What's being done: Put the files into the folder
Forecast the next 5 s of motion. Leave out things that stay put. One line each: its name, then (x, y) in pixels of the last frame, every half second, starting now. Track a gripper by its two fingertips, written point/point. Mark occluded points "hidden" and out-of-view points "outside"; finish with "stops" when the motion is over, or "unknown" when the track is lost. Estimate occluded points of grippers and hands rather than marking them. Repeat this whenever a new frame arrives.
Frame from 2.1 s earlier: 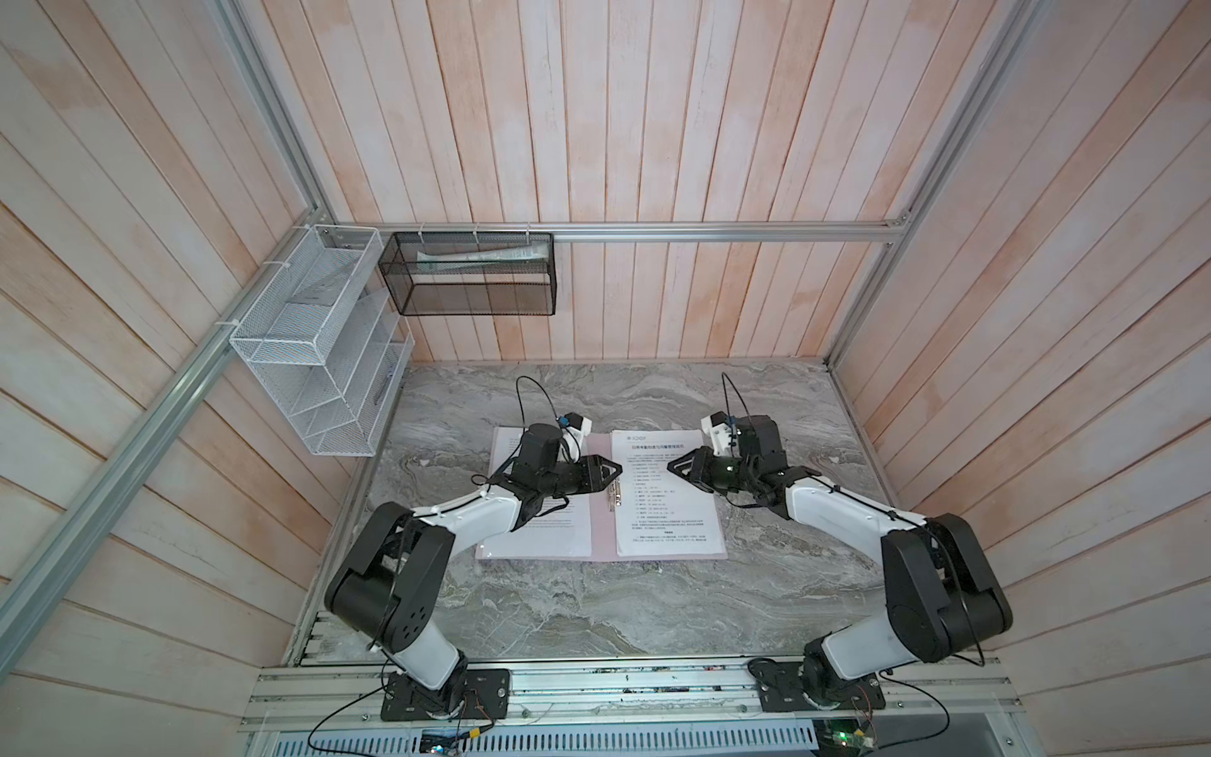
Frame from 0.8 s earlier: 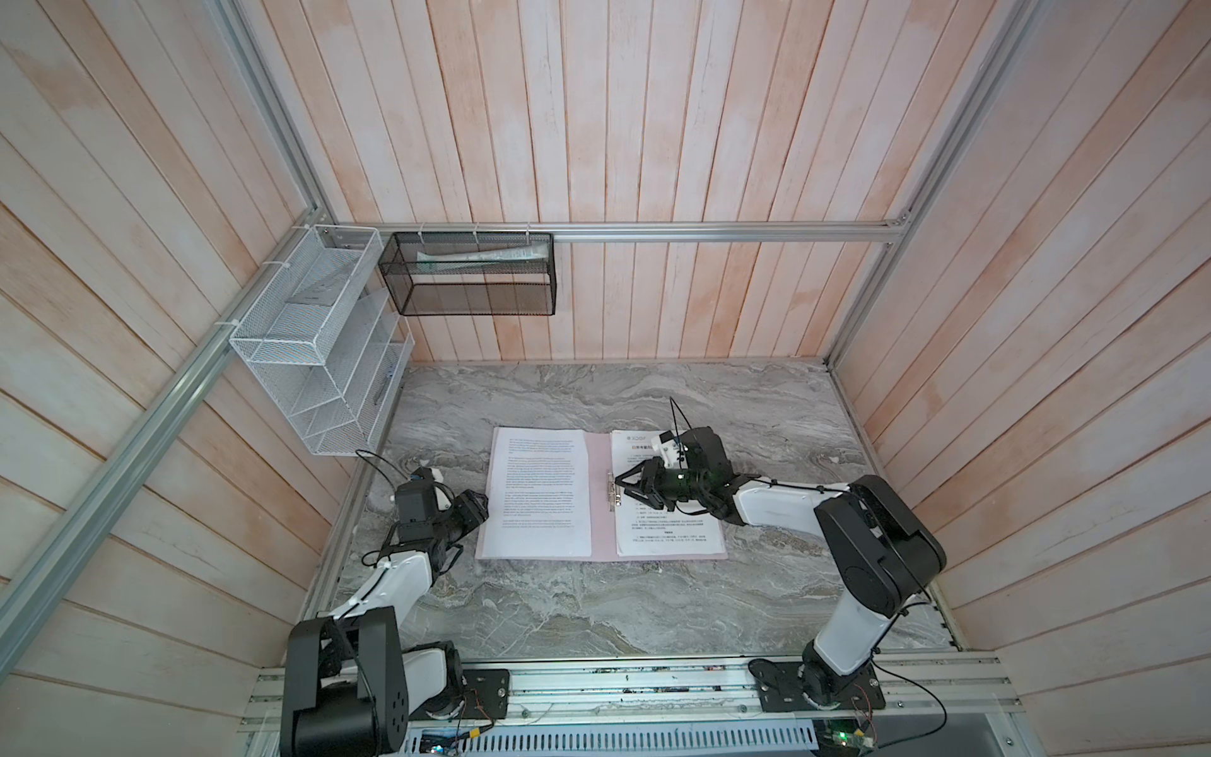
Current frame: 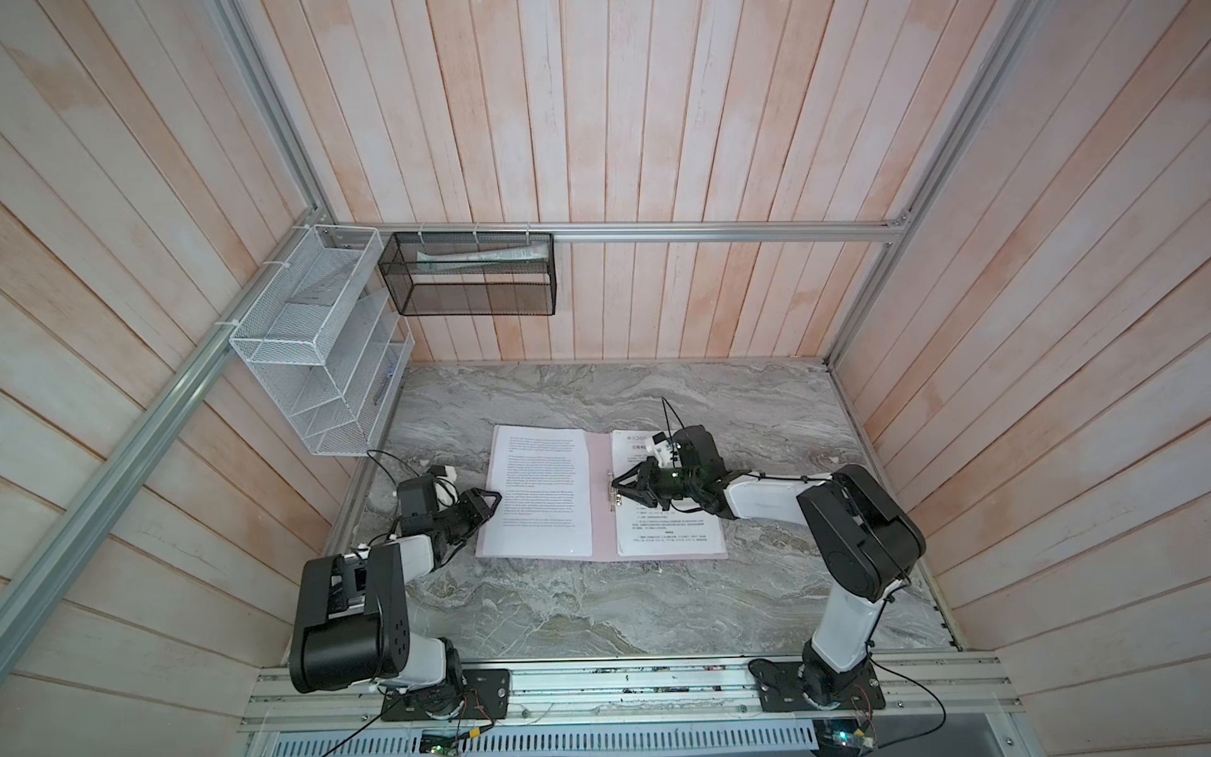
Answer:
robot's right gripper: (613, 484)/(617, 489) (614, 486)/(618, 491) (613, 490)/(616, 494) (615, 490)/(616, 492) (619, 491)/(620, 492) (619, 493)/(620, 494) (617, 494)/(618, 495) (619, 497)/(619, 498) stops

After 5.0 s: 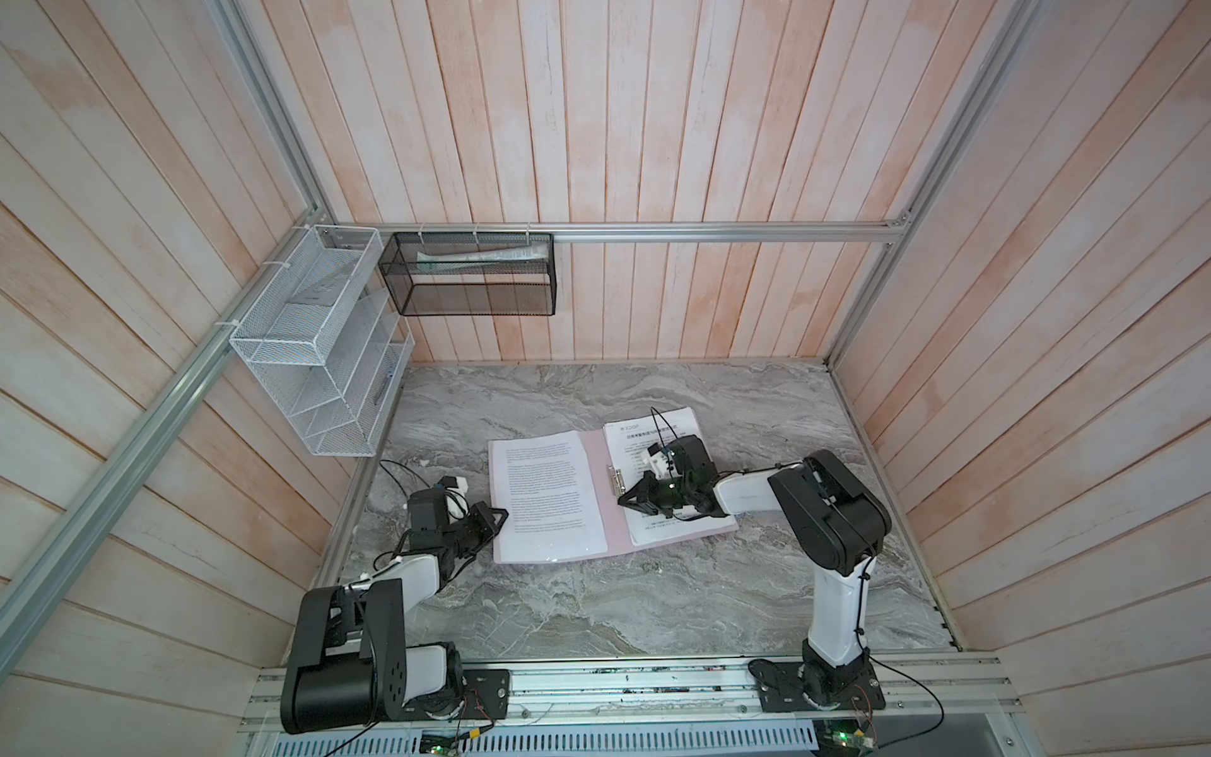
pink folder with printed sheets: (607, 488) (607, 488) (610, 491) (614, 491) (619, 488) (624, 488) (623, 486) (623, 486) (621, 488) (621, 484) (638, 483)
robot's left gripper: (506, 515)/(507, 513) (504, 513)/(506, 512) (507, 515)/(509, 513) (507, 511)/(509, 510) (518, 495)/(520, 493) (524, 496)/(526, 494) (522, 494)/(525, 492) (522, 495)/(525, 493) (519, 488)/(534, 480) (533, 466)/(544, 459) (572, 436)/(582, 432)
robot's right gripper: (620, 504)/(620, 504) (617, 503)/(618, 503) (647, 479)/(656, 487) (694, 463)/(705, 469) (633, 456)/(641, 456) (630, 467)/(638, 466) (629, 478)/(636, 477) (626, 484)/(631, 484) (622, 484)/(623, 484) (614, 485)/(614, 485) (596, 491)/(597, 491)

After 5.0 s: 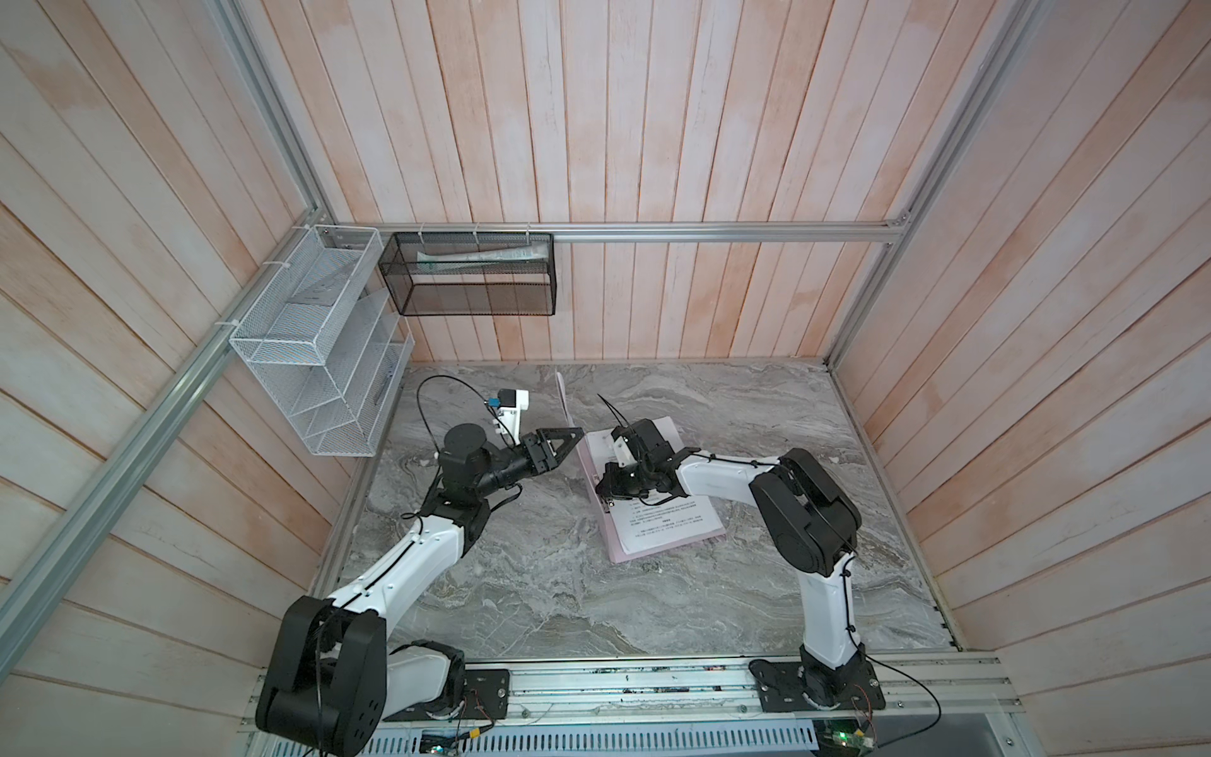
pink folder with printed sheets: (638, 483) (648, 485) (657, 484) (651, 484) (653, 484) (660, 492) (657, 498) (645, 494) stops
robot's left gripper: (572, 436)/(582, 432) (613, 456)/(625, 452) (621, 466)/(636, 462) (625, 466)/(639, 462) (630, 474)/(645, 470) (641, 492)/(657, 488) (643, 497)/(659, 492) (633, 488)/(656, 485) (581, 448)/(622, 448) (451, 451)/(502, 447) (429, 473)/(475, 464)
robot's right gripper: (596, 491)/(596, 491) (592, 500)/(594, 501) (614, 475)/(620, 481) (634, 477)/(645, 486) (710, 465)/(722, 476) (713, 474)/(726, 485) (706, 476)/(719, 487) (676, 468)/(689, 477) (698, 439)/(716, 450) (706, 436)/(742, 446) (759, 433)/(806, 441)

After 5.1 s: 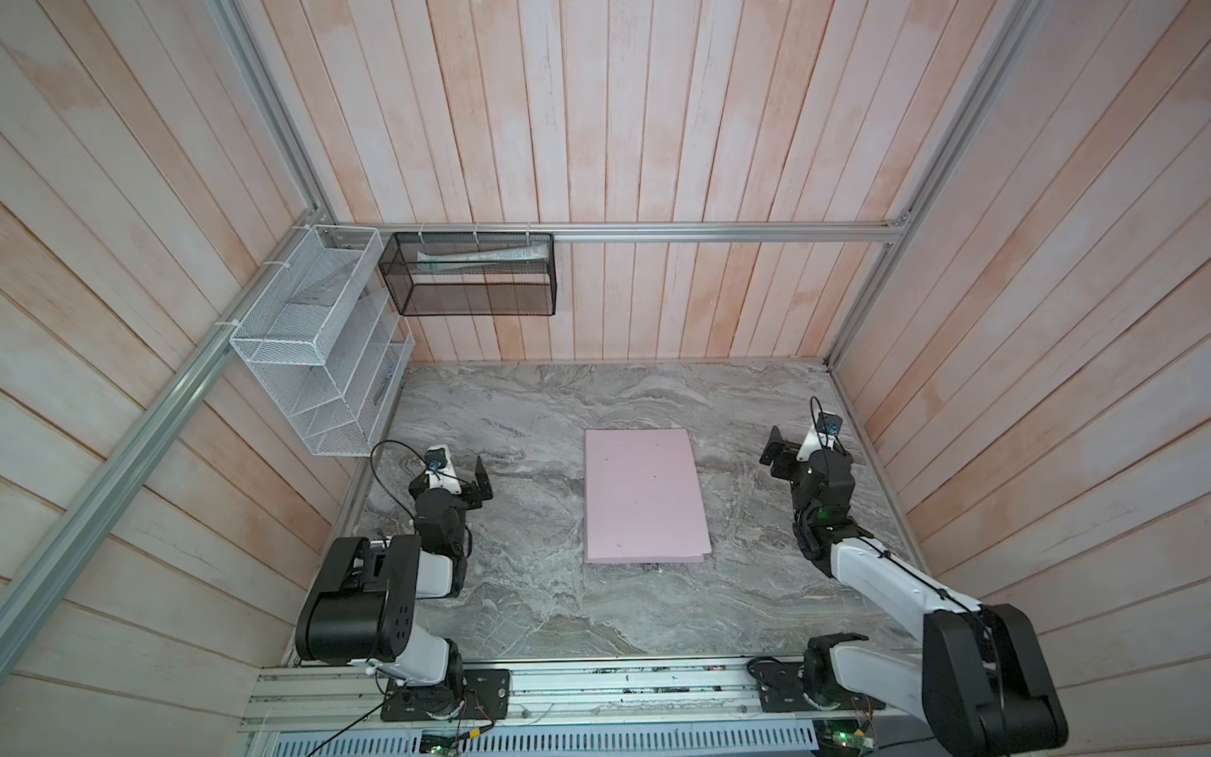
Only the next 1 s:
robot's right gripper: (775, 429)/(824, 439) (782, 462)/(828, 472) (781, 458)/(827, 467)

